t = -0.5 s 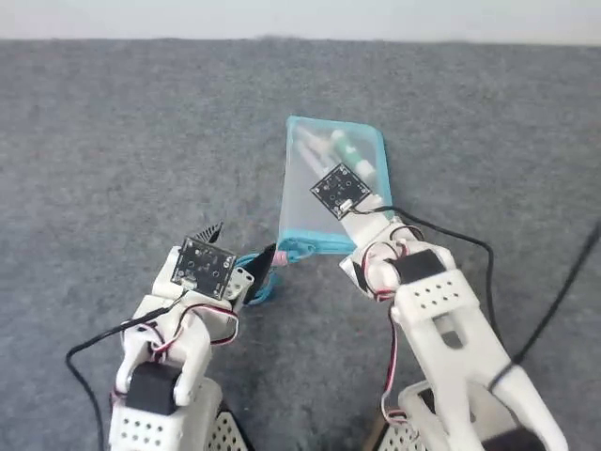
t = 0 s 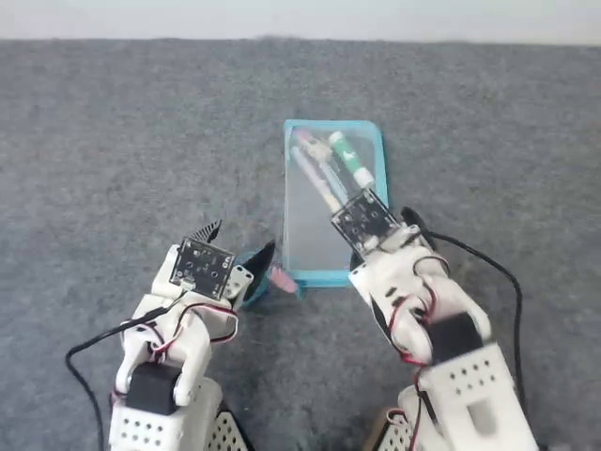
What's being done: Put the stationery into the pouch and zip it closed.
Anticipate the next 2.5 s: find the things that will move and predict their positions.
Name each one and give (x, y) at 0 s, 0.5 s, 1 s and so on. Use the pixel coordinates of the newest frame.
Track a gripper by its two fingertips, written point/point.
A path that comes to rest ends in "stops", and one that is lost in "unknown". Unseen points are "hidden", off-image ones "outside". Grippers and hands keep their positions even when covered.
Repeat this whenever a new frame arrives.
left gripper: (222, 220)/(275, 240) (206, 215)/(257, 225) (186, 221)/(242, 227) (164, 237)/(212, 238) (141, 252)/(166, 248) (149, 272)/(155, 272)
right gripper: (355, 239)/(405, 208) (368, 264)/(408, 236) (413, 277)/(420, 273) (430, 277)/(436, 275) (434, 279)/(440, 277) (436, 283)/(441, 281)

